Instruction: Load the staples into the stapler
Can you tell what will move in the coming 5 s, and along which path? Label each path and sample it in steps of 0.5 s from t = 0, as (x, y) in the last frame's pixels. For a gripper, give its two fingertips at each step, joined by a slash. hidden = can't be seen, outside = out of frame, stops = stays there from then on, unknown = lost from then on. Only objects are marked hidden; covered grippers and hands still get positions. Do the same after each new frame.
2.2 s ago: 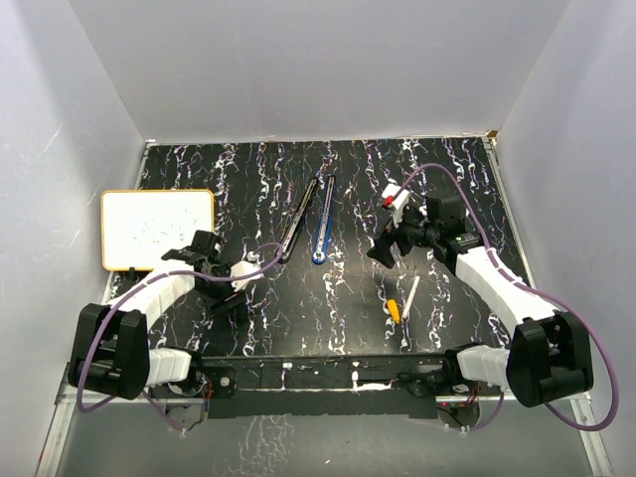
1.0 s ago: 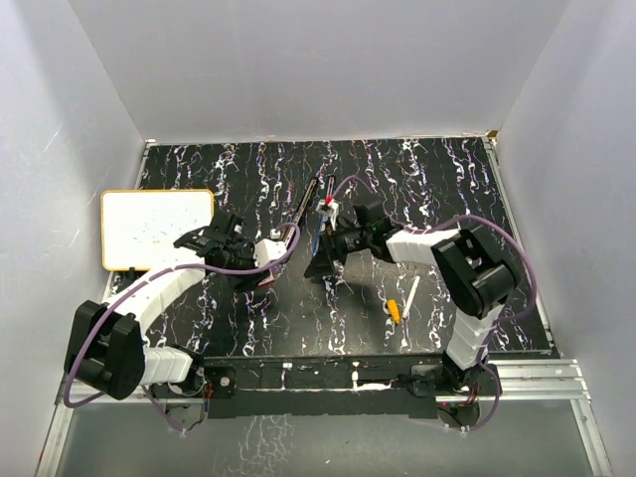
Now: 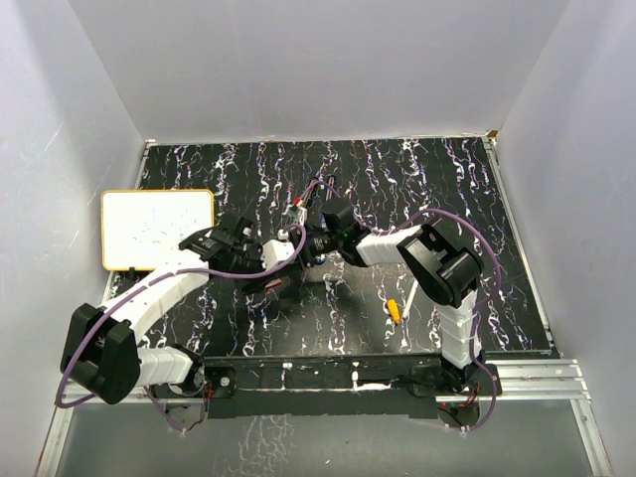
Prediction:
red and white staple box: (270, 284) (270, 284) (271, 287) (271, 287) (271, 288) (273, 289) (275, 289) (277, 288) (280, 285) stops
robot's left gripper: (260, 280)/(263, 290) (260, 280)/(263, 290) (260, 282)/(263, 293) (259, 284)/(261, 294) (258, 285)/(261, 295) (258, 285)/(260, 295) (261, 286)/(264, 298) (260, 284)/(264, 298) (262, 279)/(269, 303) (277, 270)/(285, 290) (277, 278)/(281, 290)
robot's right gripper: (274, 275)/(277, 272) (275, 275)/(276, 274) (277, 279)/(278, 278) (277, 280)/(279, 278) (278, 280)/(279, 279) (280, 280)/(280, 280) (284, 283)/(285, 282) (286, 279)/(287, 279) (289, 278)/(290, 278) stops

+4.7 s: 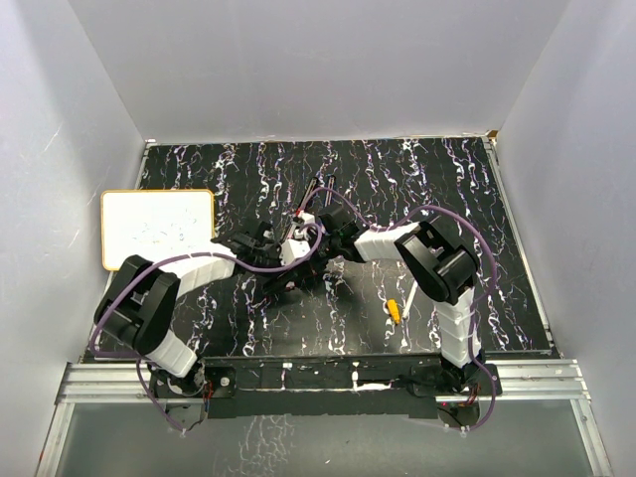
red and white staple box: (283, 284) (283, 285) (282, 286) (280, 286) (277, 285) (276, 285) (276, 285) (276, 286) (288, 288) (309, 288) (312, 287)
robot's left gripper: (278, 275)/(283, 289) (277, 279)/(281, 290) (275, 280)/(279, 291) (275, 279)/(281, 294) (263, 268)/(275, 294) (228, 253)/(241, 262) (229, 256)/(242, 264) (228, 258)/(241, 263) (232, 258)/(245, 262) (270, 270)/(281, 273) (287, 278)/(299, 275)
robot's right gripper: (291, 279)/(292, 279) (293, 279)/(294, 278) (294, 278)/(295, 278) (295, 284)/(299, 280) (302, 279)/(308, 267) (296, 286)/(298, 260) (286, 296)/(285, 268) (277, 298)/(275, 277) (280, 299)/(278, 285) (310, 297)/(313, 284) (315, 292)/(318, 279)

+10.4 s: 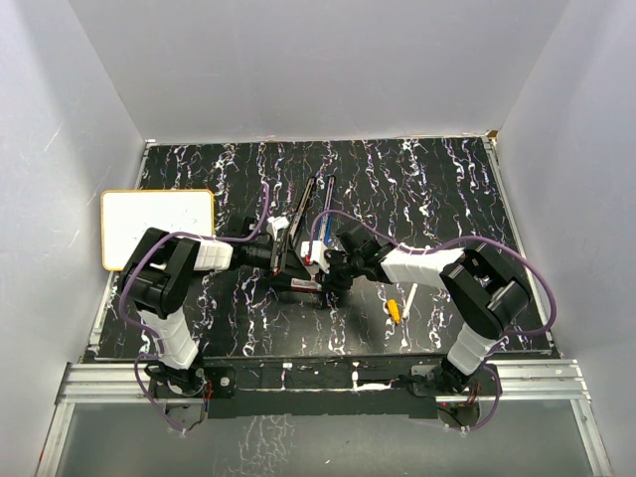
robot's left gripper: (298, 285)/(310, 278) (292, 284)/(305, 276) (290, 285)/(302, 278) (289, 284)/(301, 276) (289, 285)/(300, 275) (288, 284)/(300, 274) (287, 285)/(299, 274) (278, 279)/(291, 270) (267, 265)/(284, 261) (249, 223)/(272, 232) (240, 214)/(265, 227)
robot's right gripper: (323, 289)/(325, 278) (326, 288)/(327, 278) (327, 296)/(329, 272) (314, 293)/(316, 267) (302, 297)/(305, 272) (300, 288)/(301, 276) (301, 287)/(302, 276) (302, 288)/(303, 277) (306, 297)/(307, 275) (307, 283)/(310, 261) (315, 291)/(320, 278)

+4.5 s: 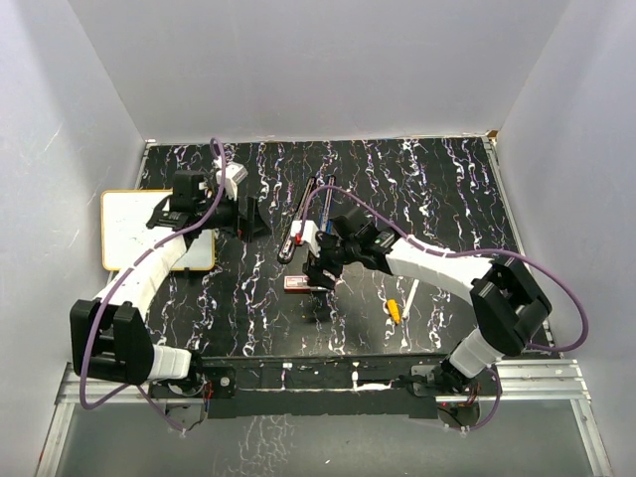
robot's right gripper: (307, 284)/(311, 262) (315, 291)/(321, 278) (319, 288)/(325, 278) (318, 284)/(323, 277) (321, 285)/(325, 278) (323, 284)/(327, 279) (325, 283)/(329, 277) (325, 283)/(332, 275) (325, 282)/(331, 274) (325, 278)/(328, 273) (324, 284)/(328, 273)

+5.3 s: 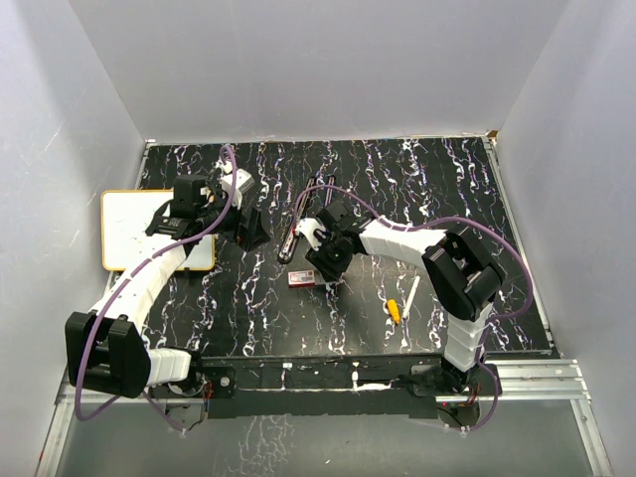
red and white staple box: (301, 278) (302, 280) (304, 280) (304, 280) (309, 290) stops

